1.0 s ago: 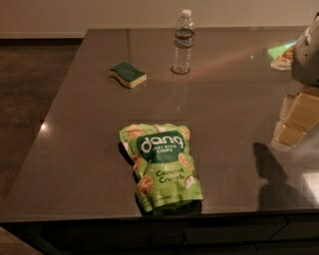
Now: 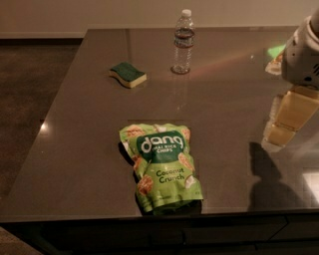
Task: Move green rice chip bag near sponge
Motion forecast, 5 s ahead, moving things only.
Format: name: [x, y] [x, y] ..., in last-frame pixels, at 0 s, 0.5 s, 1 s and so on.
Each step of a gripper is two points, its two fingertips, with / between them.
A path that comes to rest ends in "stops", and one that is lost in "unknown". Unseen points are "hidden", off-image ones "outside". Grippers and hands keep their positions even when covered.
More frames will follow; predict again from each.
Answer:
green rice chip bag: [161, 166] [161, 166] [161, 166] [161, 166] [161, 166] [161, 166] [161, 166] [161, 166] [161, 162] [161, 147] [161, 130]
robot gripper with tan fingers: [273, 151]/[265, 145] [245, 164]/[238, 157] [217, 178]/[210, 169] [191, 186]/[185, 177] [165, 195]/[160, 185] [153, 202]/[148, 192] [147, 208]/[143, 197] [149, 208]/[145, 198] [154, 205]/[151, 197] [160, 183]/[157, 177] [161, 158]/[159, 153]

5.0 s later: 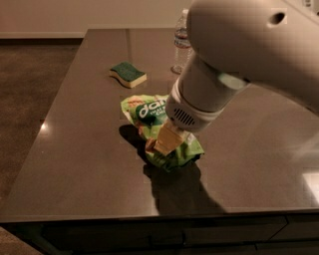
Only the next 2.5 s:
green rice chip bag: [161, 130] [156, 108] [148, 90] [145, 90] [141, 90] [139, 90]
robot gripper with tan fingers: [161, 158]/[159, 153] [156, 132]/[153, 127] [148, 111]/[145, 106] [144, 109]/[142, 105] [141, 108]/[139, 104] [139, 108]/[137, 103]

